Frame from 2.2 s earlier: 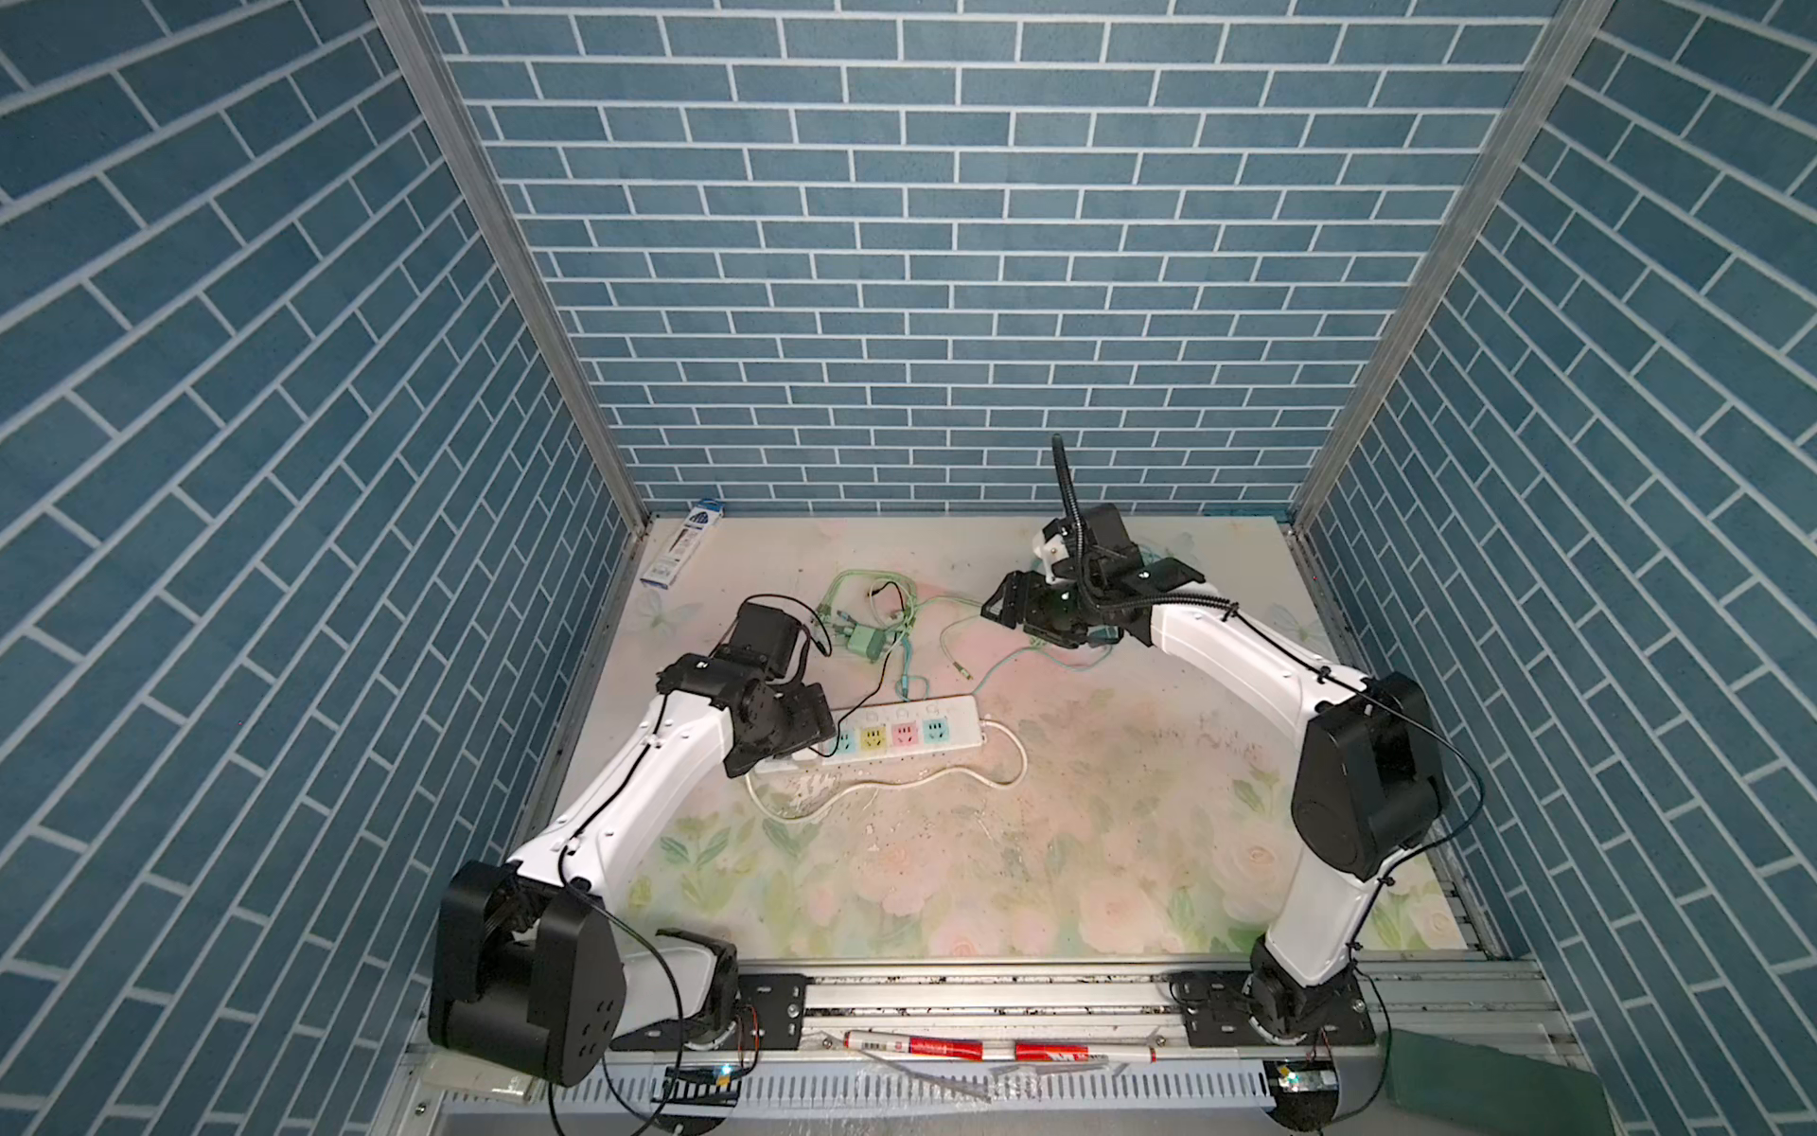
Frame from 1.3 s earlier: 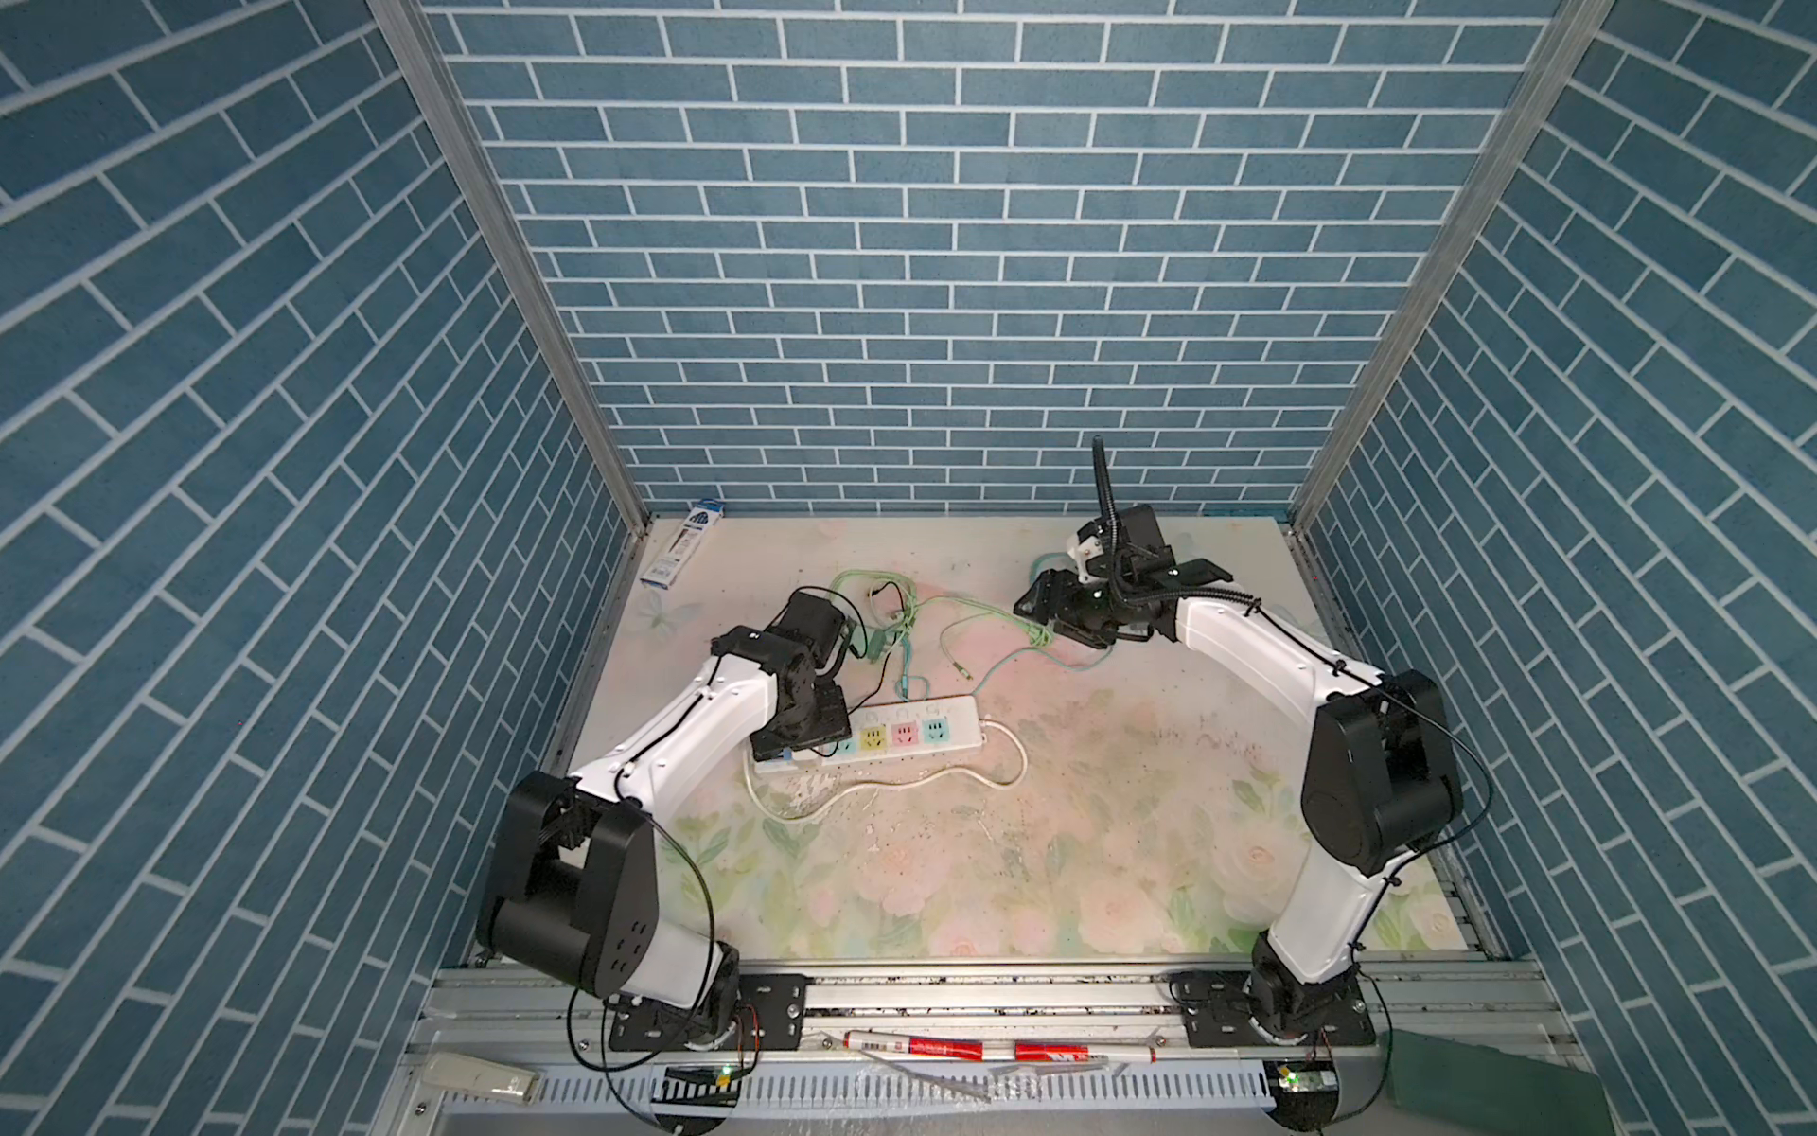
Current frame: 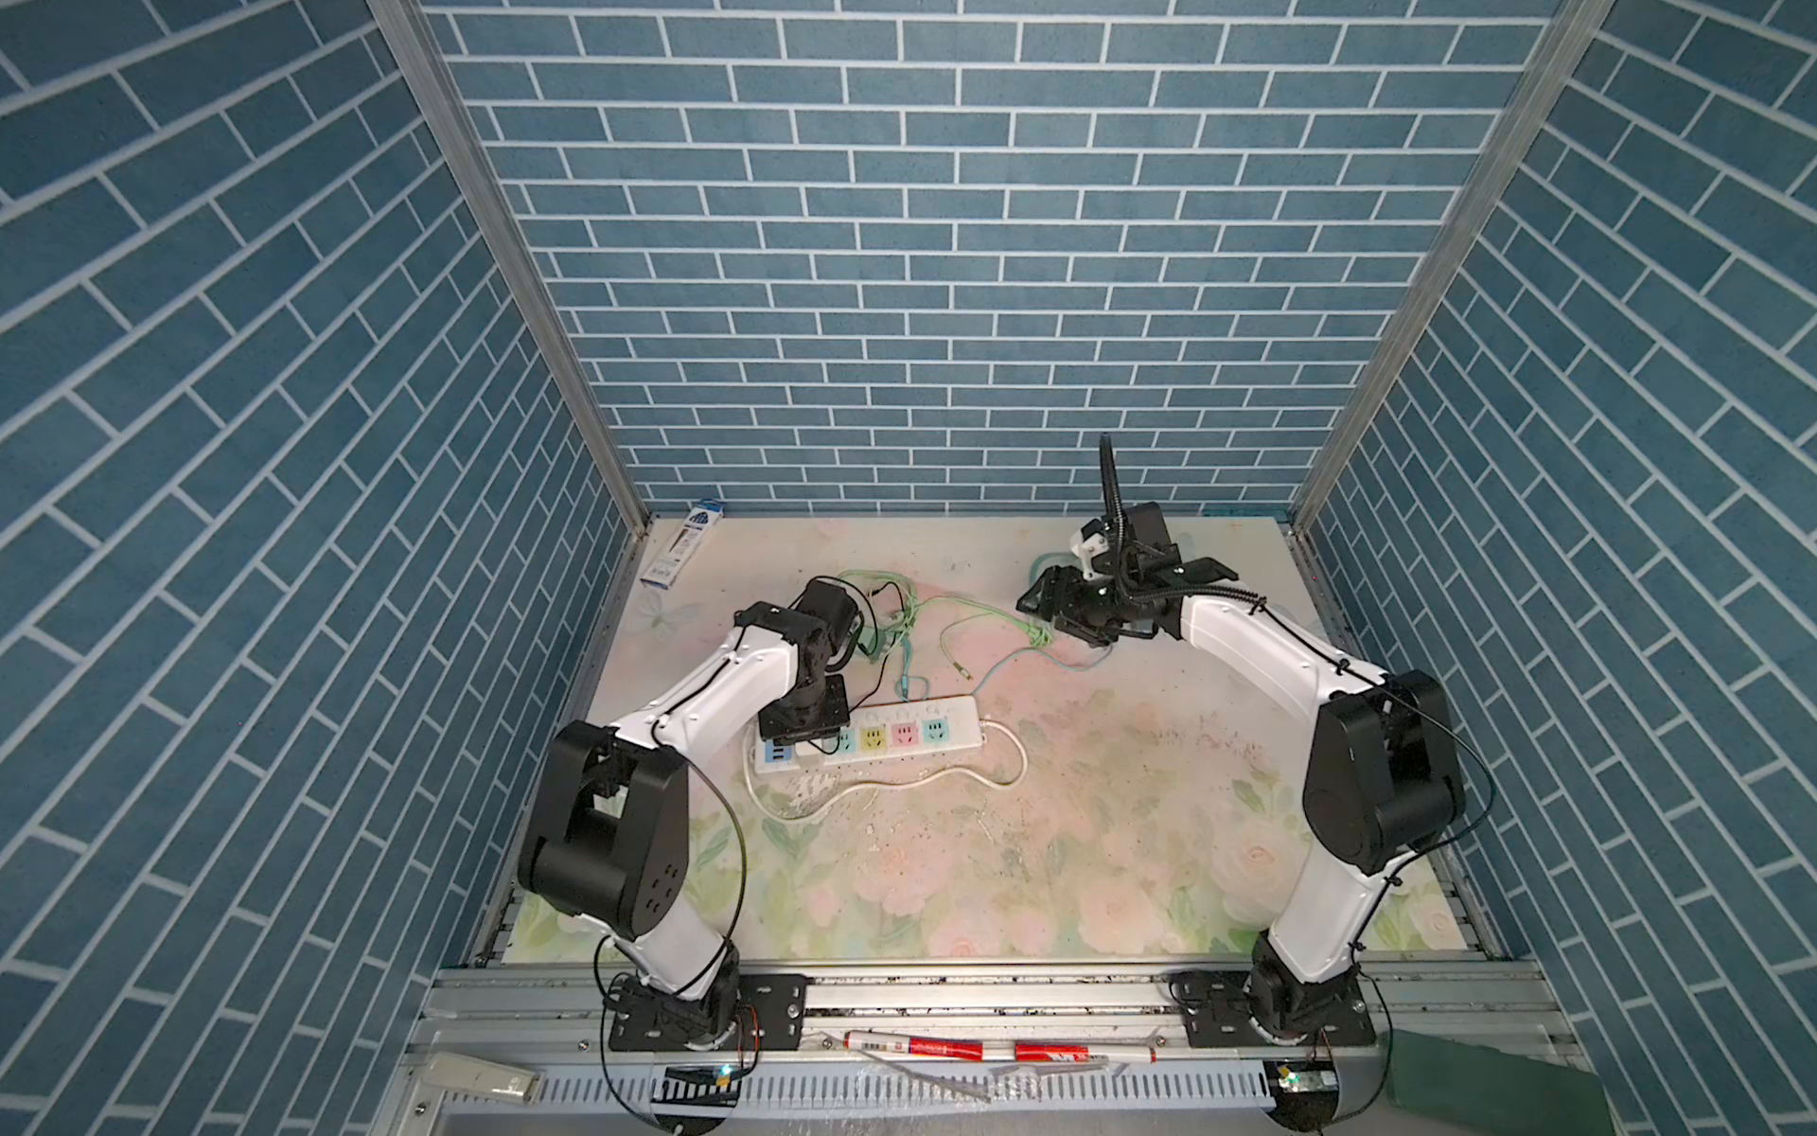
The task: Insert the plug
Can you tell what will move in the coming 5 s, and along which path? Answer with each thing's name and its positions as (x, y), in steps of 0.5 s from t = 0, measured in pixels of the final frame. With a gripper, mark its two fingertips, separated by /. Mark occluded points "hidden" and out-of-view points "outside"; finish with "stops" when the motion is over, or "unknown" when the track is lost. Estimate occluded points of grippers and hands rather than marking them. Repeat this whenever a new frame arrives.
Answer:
robot's left gripper: (797, 739)/(822, 735) (795, 738)/(819, 732) (796, 737)/(820, 734) (787, 742)/(828, 737) (781, 718)/(843, 707) (781, 668)/(850, 647) (852, 636)/(912, 605) (857, 643)/(907, 602) (863, 657)/(897, 617) (862, 659)/(891, 622) (865, 655)/(886, 627)
robot's right gripper: (1021, 605)/(1056, 622) (1024, 603)/(1059, 621) (1025, 605)/(1059, 623) (1025, 605)/(1060, 623) (1025, 605)/(1060, 623) (1041, 595)/(1077, 610) (1077, 604)/(1120, 617) (1074, 612)/(1116, 624) (1072, 624)/(1113, 635) stops

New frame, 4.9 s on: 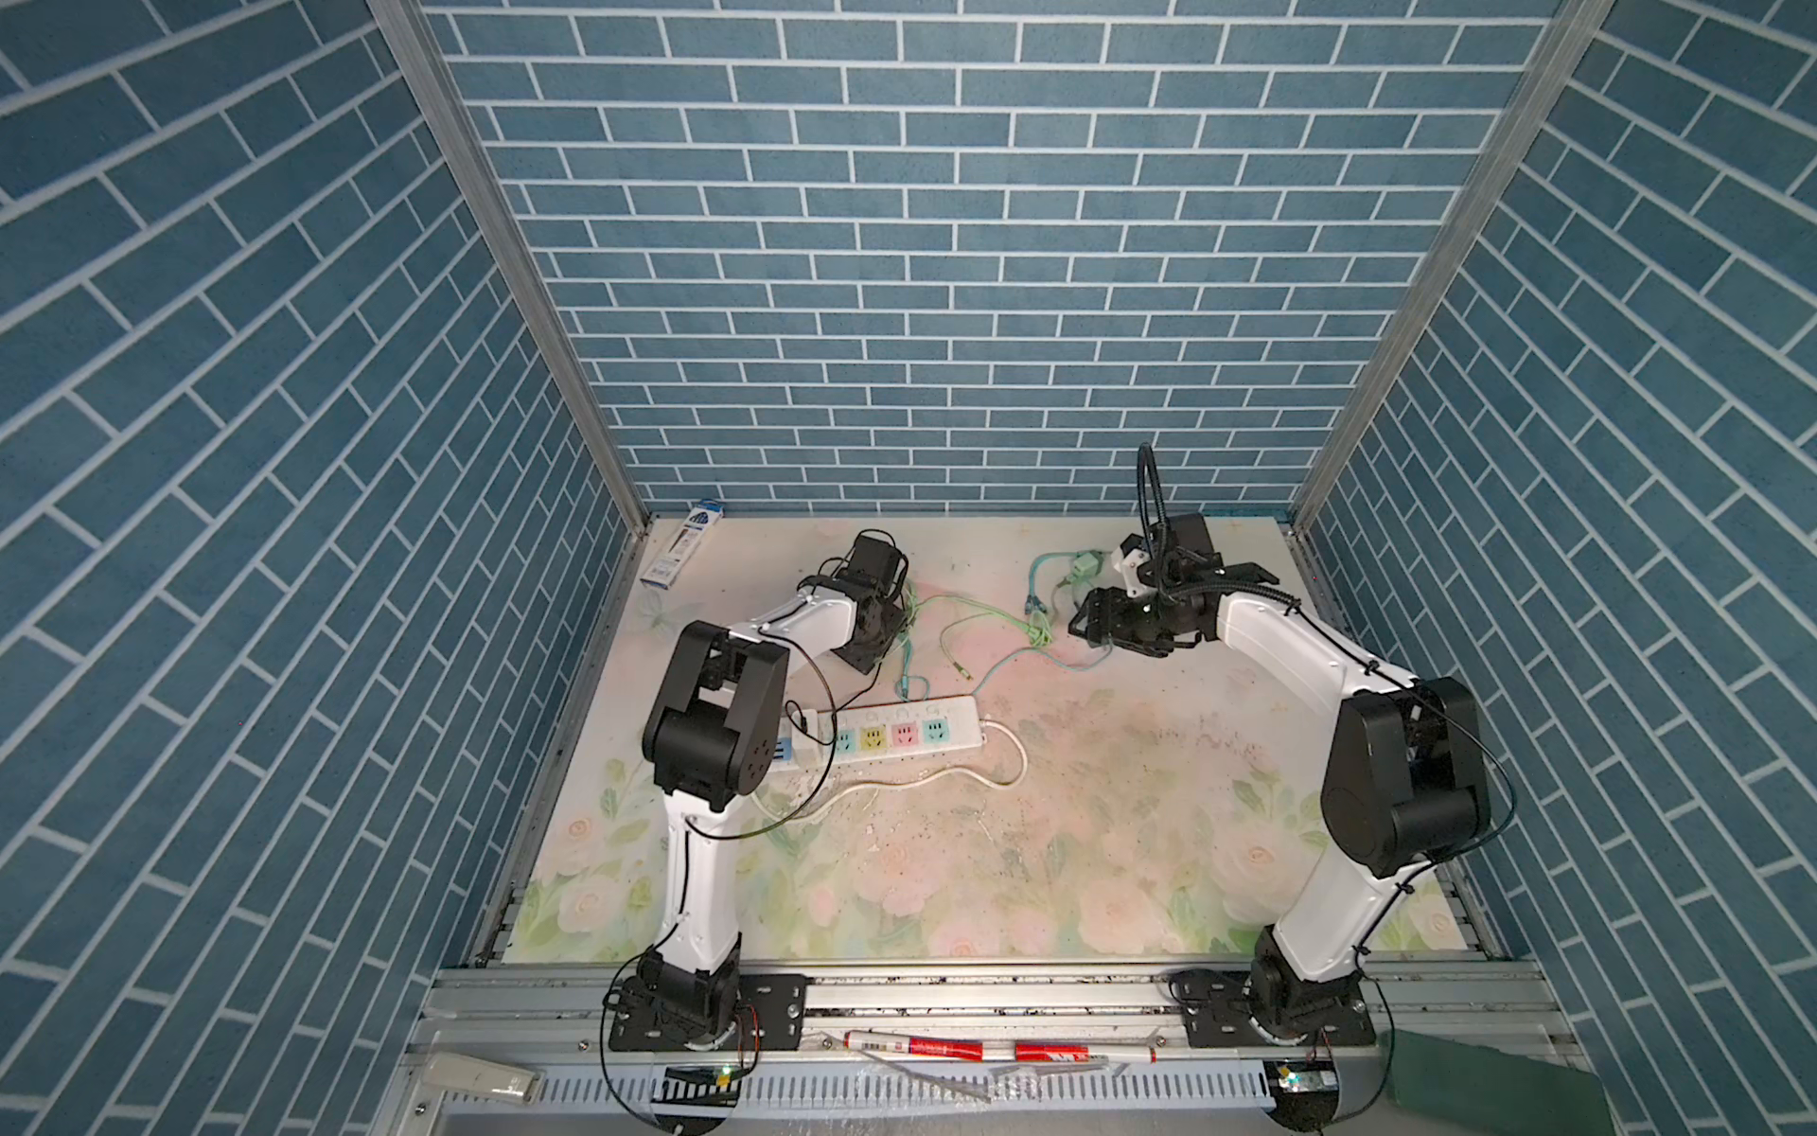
light green plug: hidden hidden hidden hidden (973, 576) (981, 574) (987, 588) (990, 603) stops
robot's left gripper: (865, 655)/(887, 626) (868, 651)/(885, 629) (855, 630)/(879, 612) (895, 570)/(923, 564) (966, 586)/(991, 596) (974, 578)/(996, 595) (987, 588)/(1008, 608) (987, 599)/(1007, 620) stops
robot's right gripper: (1072, 629)/(1113, 639) (1073, 630)/(1114, 640) (1077, 635)/(1118, 645) (1091, 622)/(1129, 635) (1072, 563)/(1101, 577) (1008, 586)/(1037, 595) (1002, 583)/(1031, 589) (991, 586)/(1017, 591) (987, 598)/(1012, 602) stops

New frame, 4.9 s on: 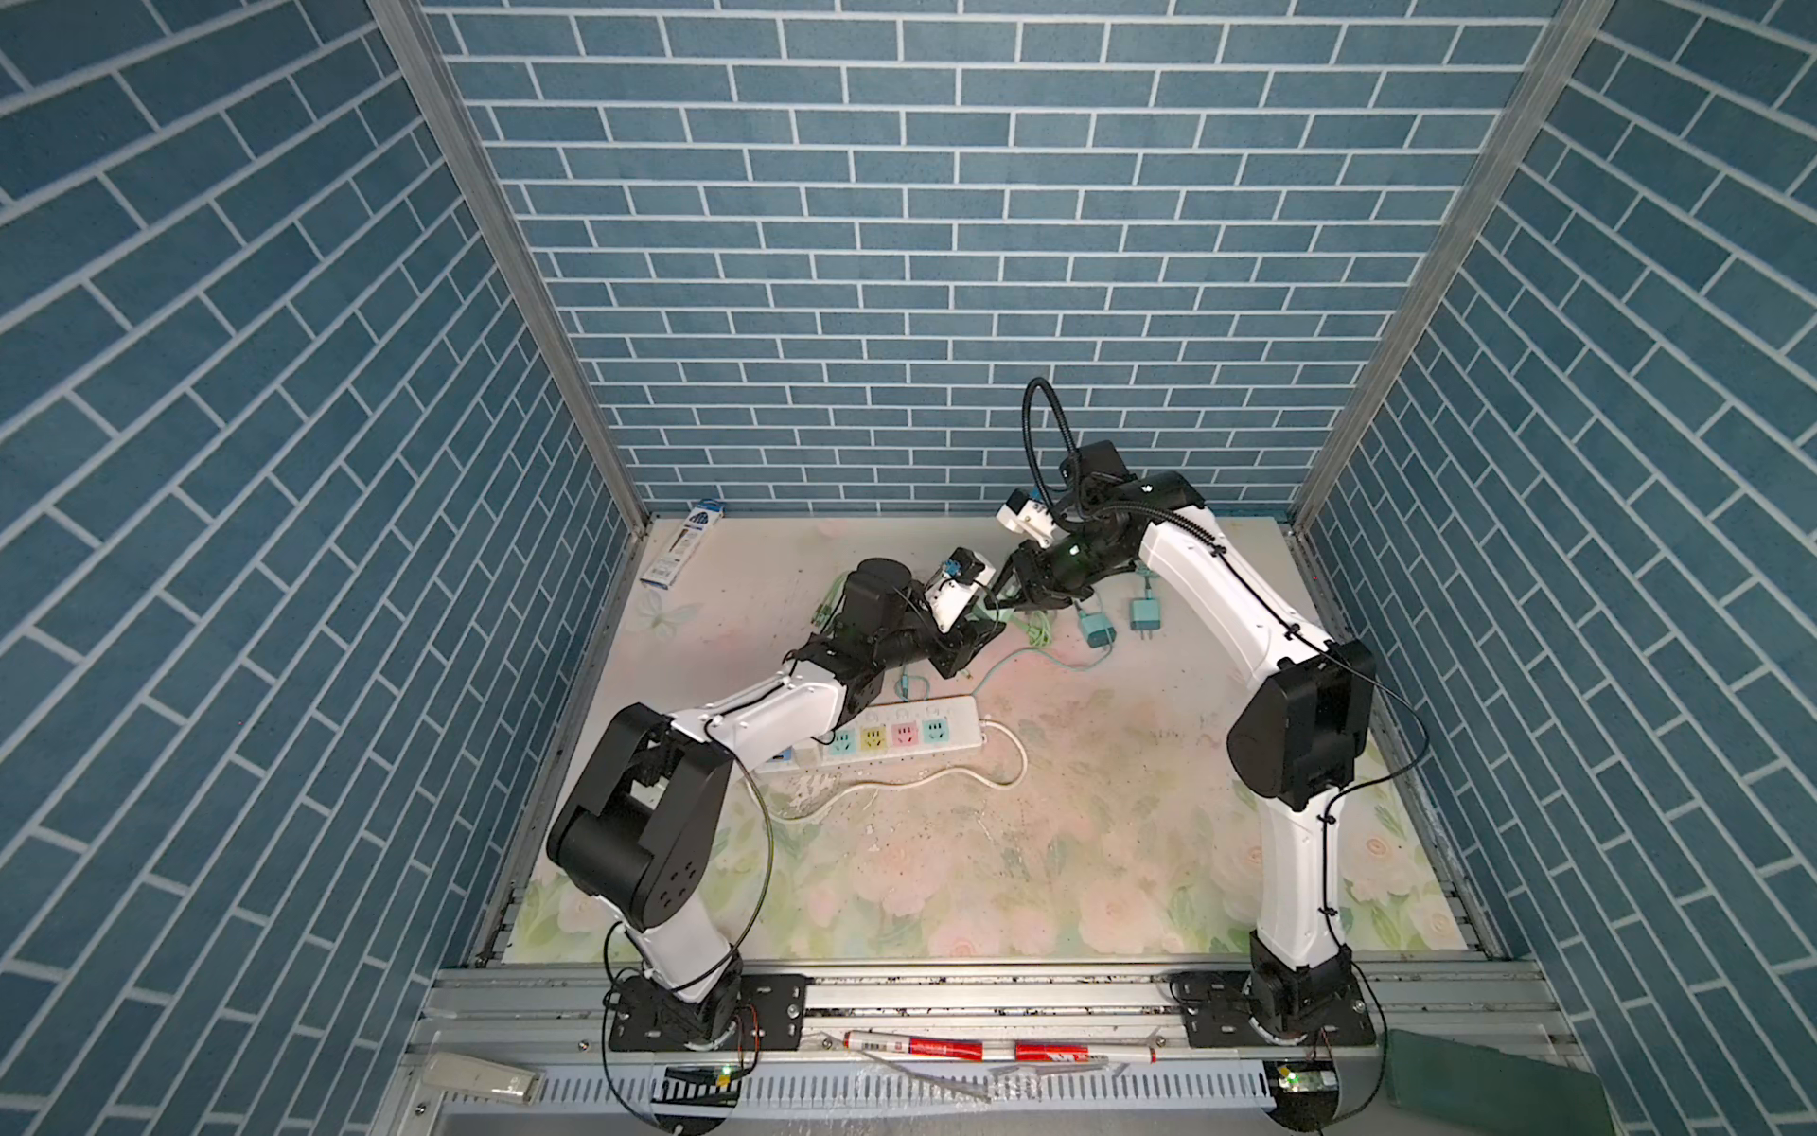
light green plug: (988, 611) (988, 611) (985, 603) (992, 551) (974, 568) (926, 630) (894, 684) (894, 713) (883, 715) (871, 718) (863, 723)
robot's left gripper: (985, 605)/(1004, 627) (982, 600)/(1010, 633) (959, 591)/(1003, 637) (857, 593)/(923, 630) (780, 617)/(860, 635) (738, 650)/(823, 654) (728, 700)/(813, 695) (730, 731)/(814, 722) (731, 733)/(814, 723) (733, 731)/(815, 721) (717, 739)/(799, 724)
robot's right gripper: (986, 606)/(1001, 608) (985, 605)/(997, 606) (988, 596)/(1000, 597) (994, 557)/(1007, 556) (1011, 519)/(1024, 518) (926, 629)/(936, 619) (889, 695)/(898, 682) (887, 728)/(895, 715) (877, 712)/(884, 697) (864, 725)/(869, 708) (853, 733)/(856, 716)

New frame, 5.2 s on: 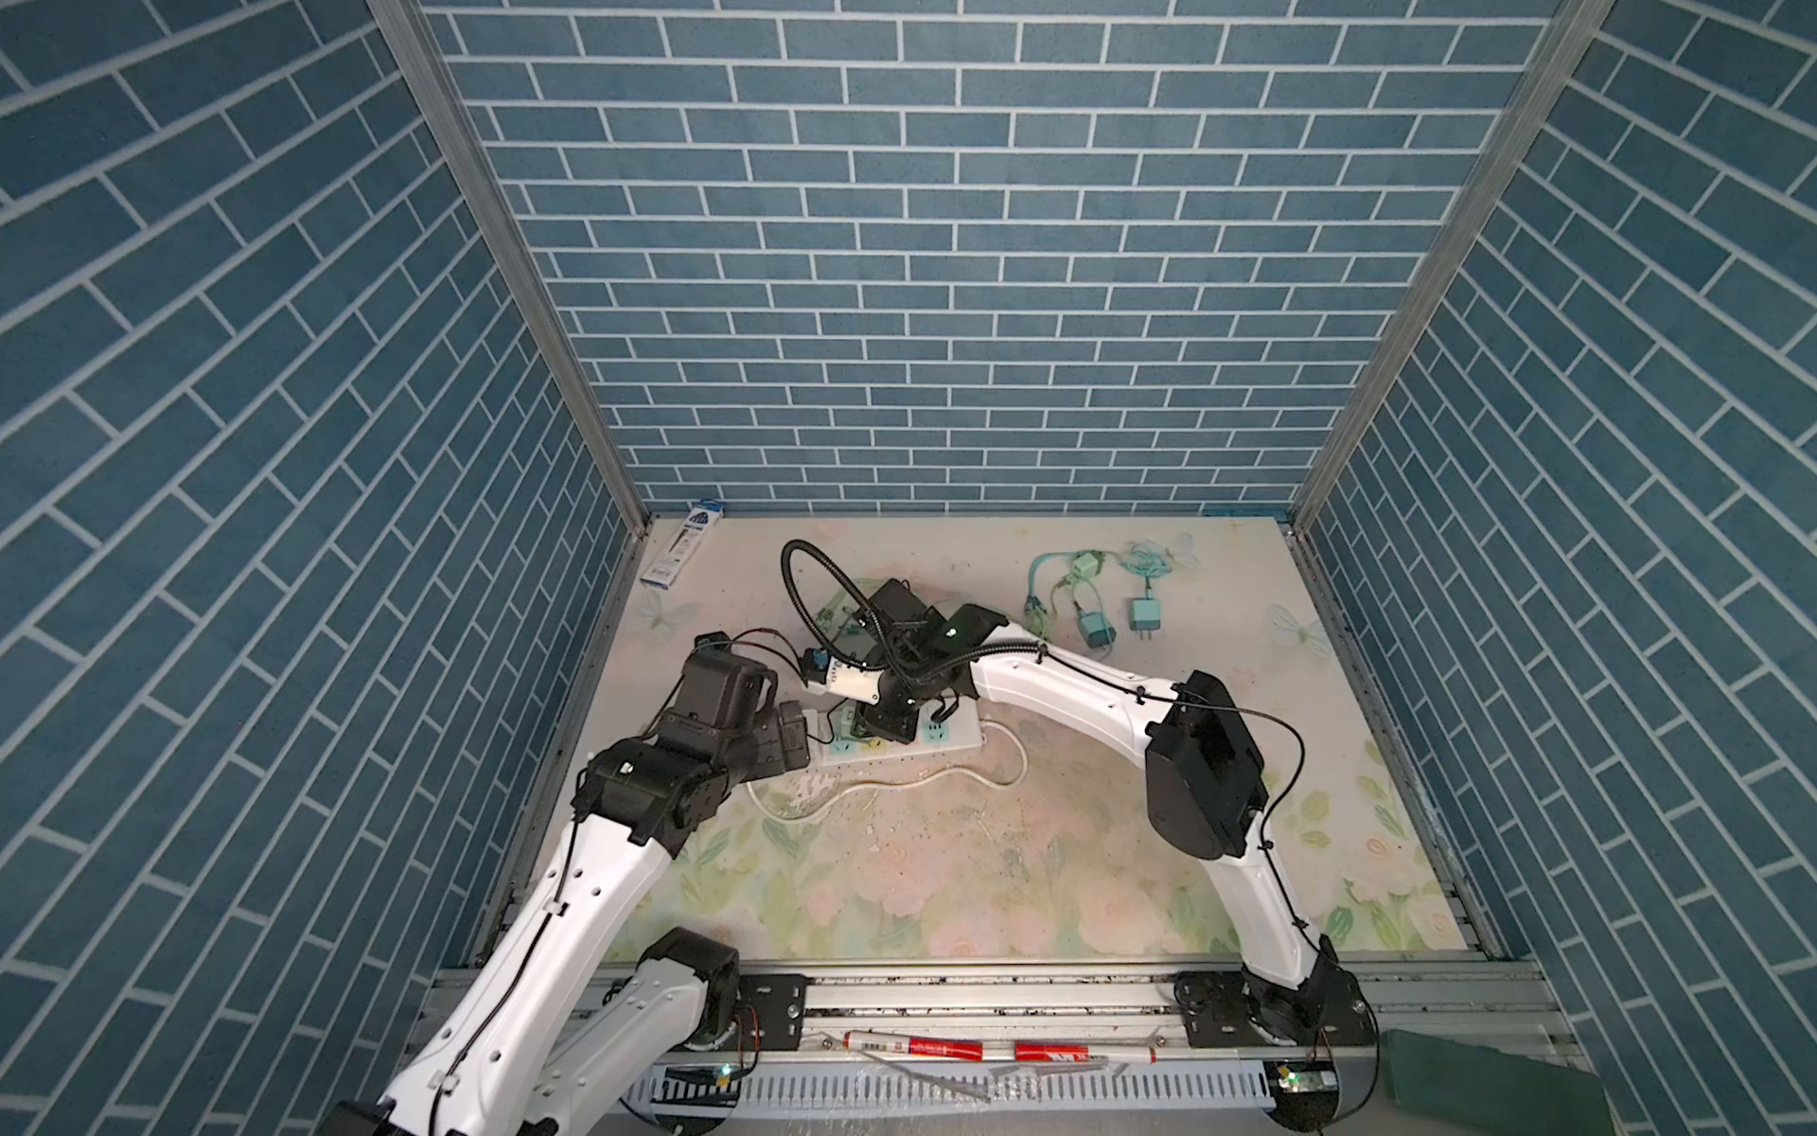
light green plug: (860, 724) (848, 745) (839, 750) (830, 750) (842, 715) (846, 721) (846, 727) (846, 735) stops
robot's right gripper: (854, 734)/(858, 717) (843, 764)/(846, 746) (845, 770)/(849, 751) (830, 765)/(833, 747) (834, 729)/(837, 711) (835, 731)/(839, 714) (839, 737)/(840, 719) (849, 753)/(848, 735) stops

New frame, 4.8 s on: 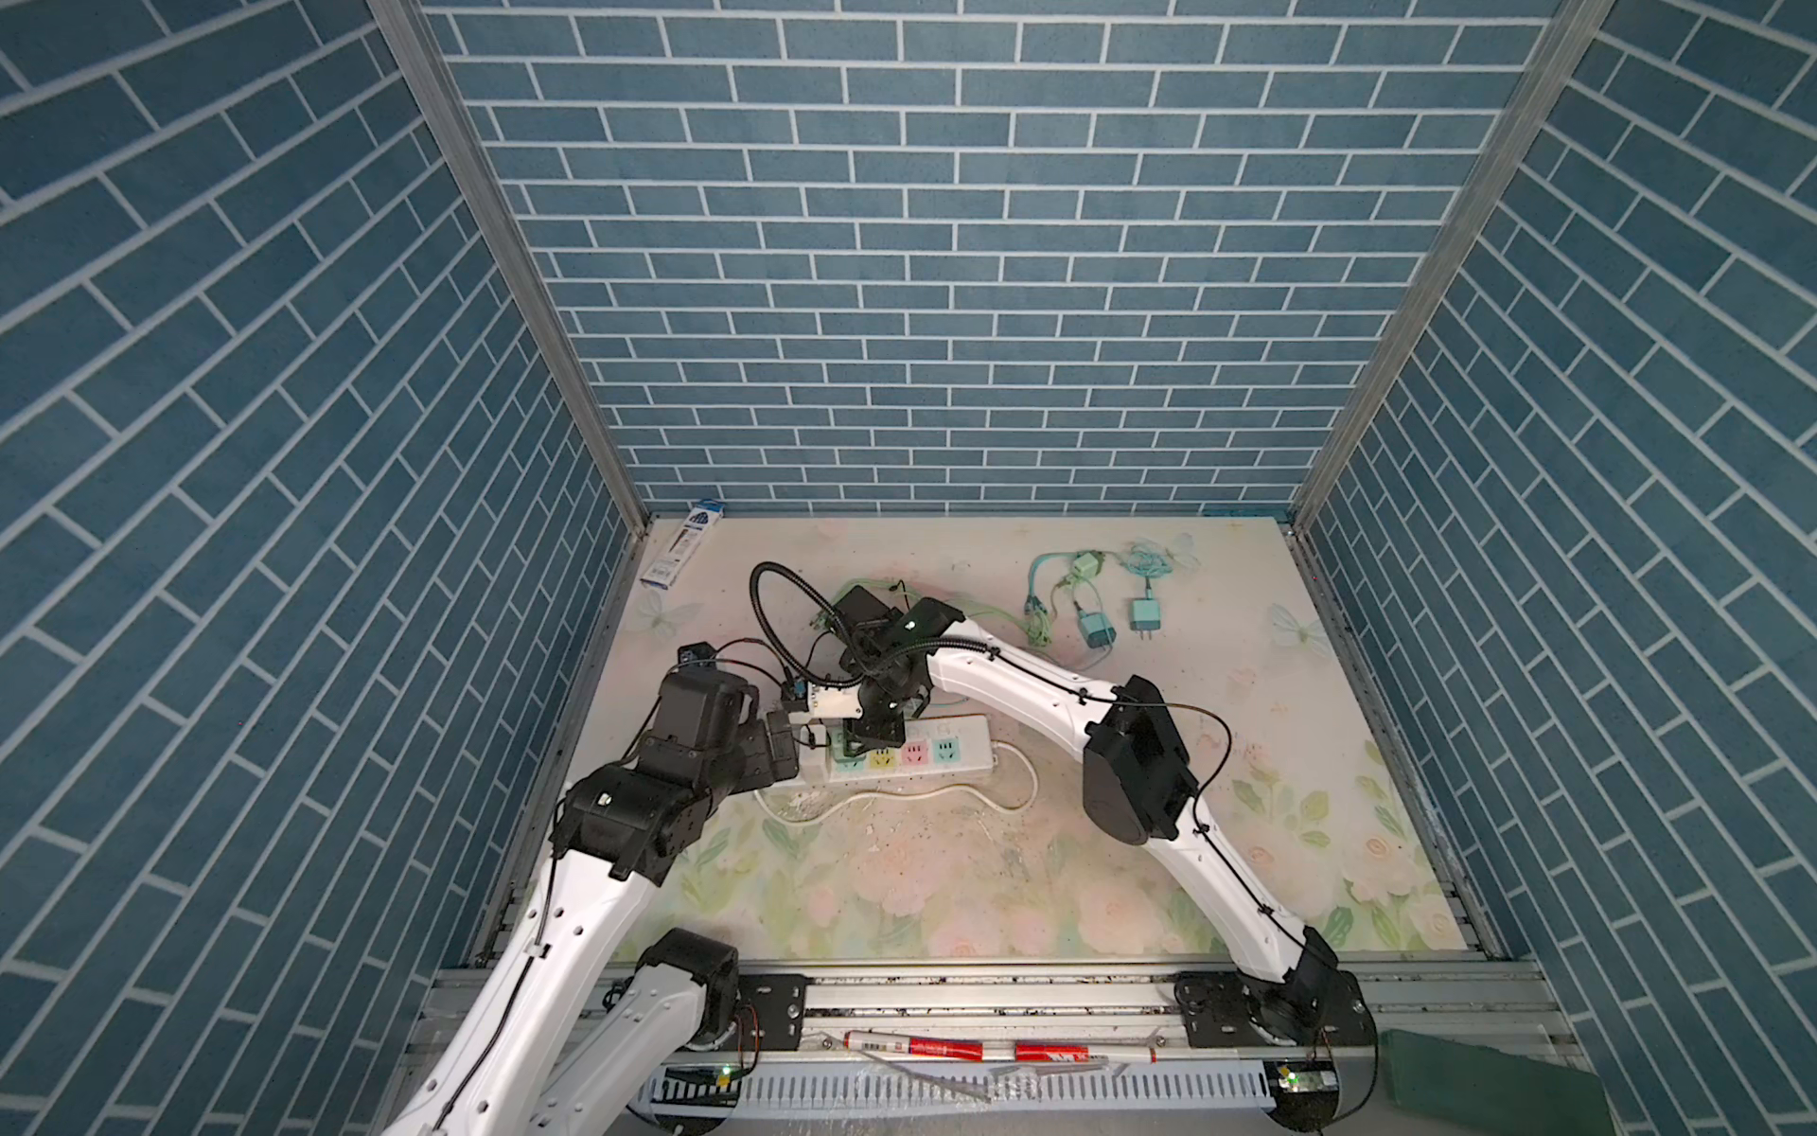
robot's left gripper: (701, 749)/(785, 732) (696, 743)/(780, 726) (694, 743)/(779, 725) (695, 744)/(780, 726) (713, 741)/(794, 724) (743, 714)/(821, 697) (866, 619)/(938, 626) (996, 553)/(1054, 576) (1032, 552)/(1085, 572) (1023, 580)/(1075, 596) (1010, 575)/(1064, 590)
robot's right gripper: (849, 759)/(849, 742) (850, 766)/(850, 744) (851, 773)/(852, 738) (859, 747)/(863, 712) (867, 753)/(871, 718) (925, 743)/(933, 711) (1041, 626)/(1065, 613) (1133, 571)/(1161, 581) (1130, 576)/(1152, 592) (1107, 526)/(1121, 540) (1074, 510)/(1089, 520)

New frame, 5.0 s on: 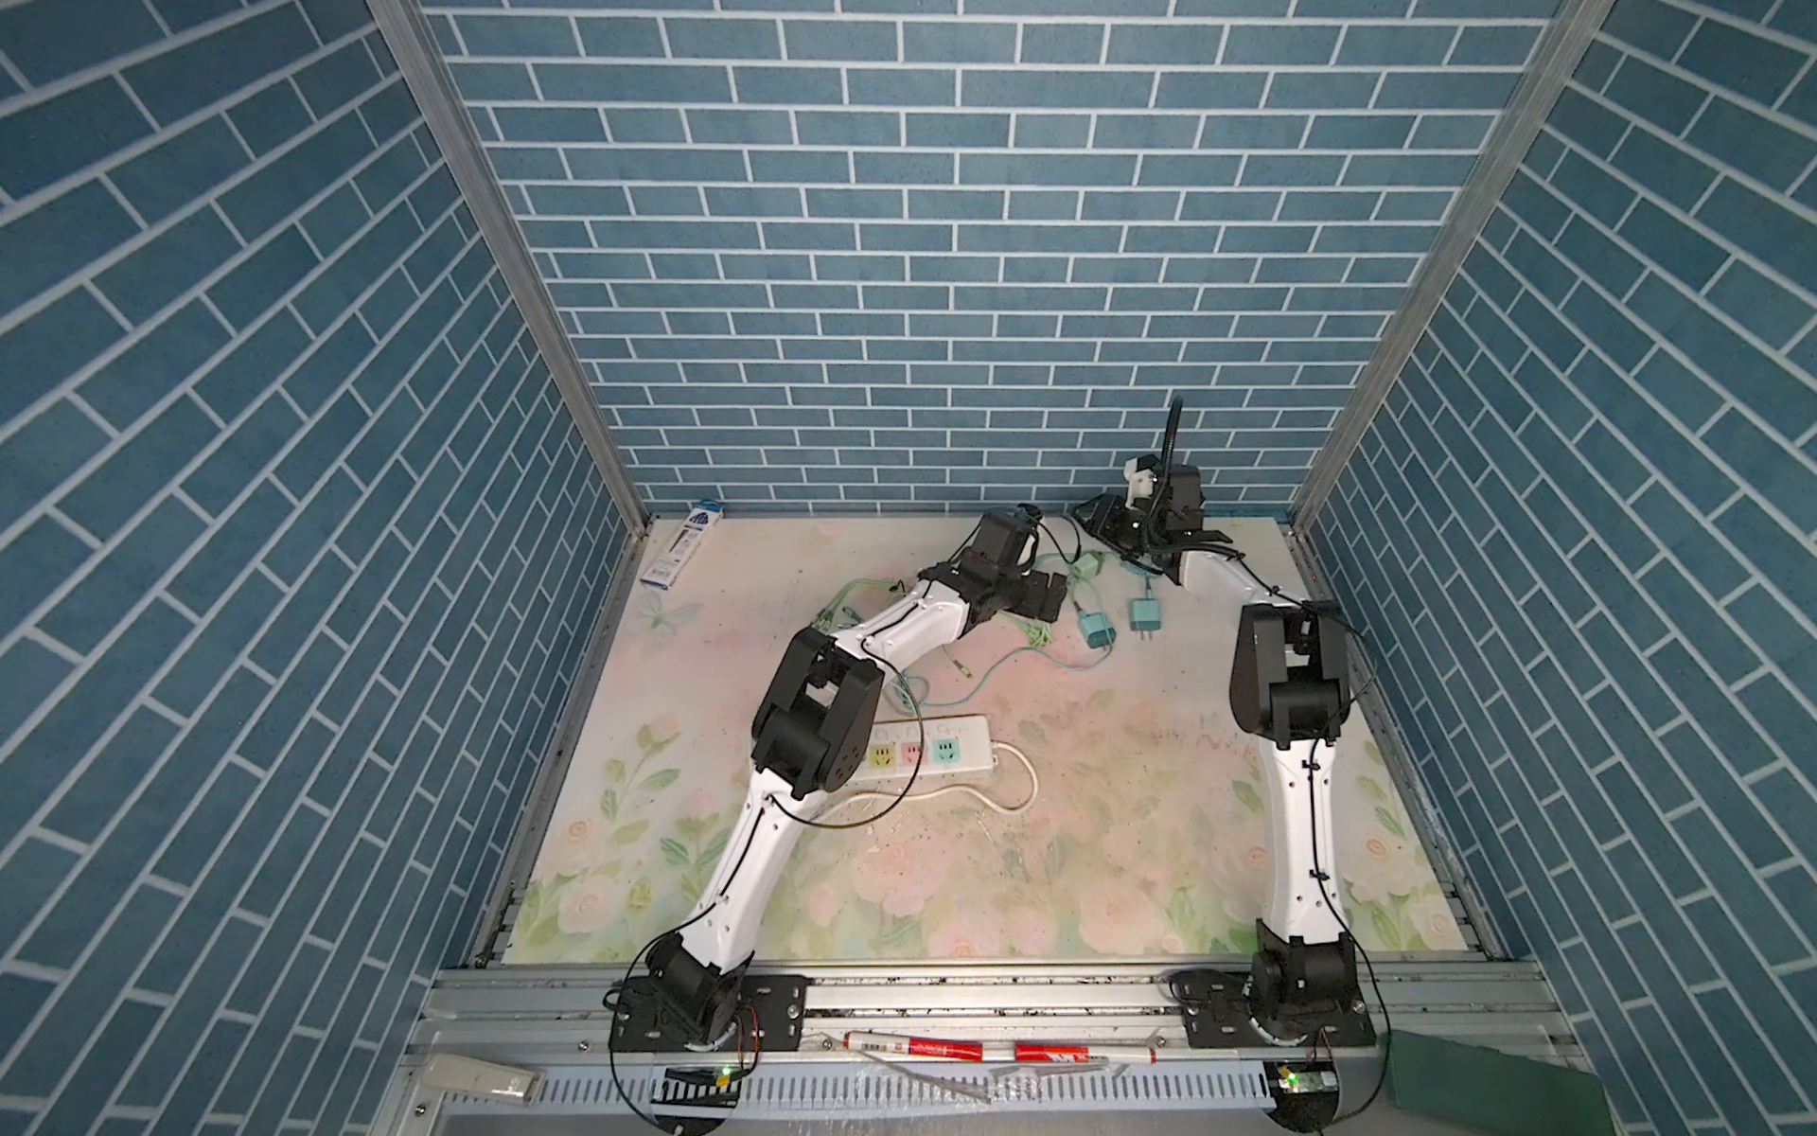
teal plug: (1096, 628) (1096, 628) (1096, 628) (1092, 630) (1089, 630) (1090, 633) (1106, 644) (1121, 656) stops
robot's left gripper: (1010, 575)/(1064, 590) (995, 582)/(1049, 596) (993, 585)/(1046, 600) (998, 580)/(1049, 599) (1000, 594)/(1045, 611) (996, 598)/(1042, 604) (1008, 590)/(1056, 592) (1019, 609)/(1068, 609) (1032, 597)/(1081, 592) (1027, 619)/(1073, 610) (1033, 613)/(1077, 600)
robot's right gripper: (1074, 510)/(1089, 521) (1072, 538)/(1091, 548) (1057, 541)/(1075, 551) (1026, 565)/(1041, 575) (1026, 568)/(1039, 582) (1042, 587)/(1056, 602) (1066, 608)/(1082, 626) (1085, 617)/(1101, 636) (1104, 612)/(1121, 630) stops

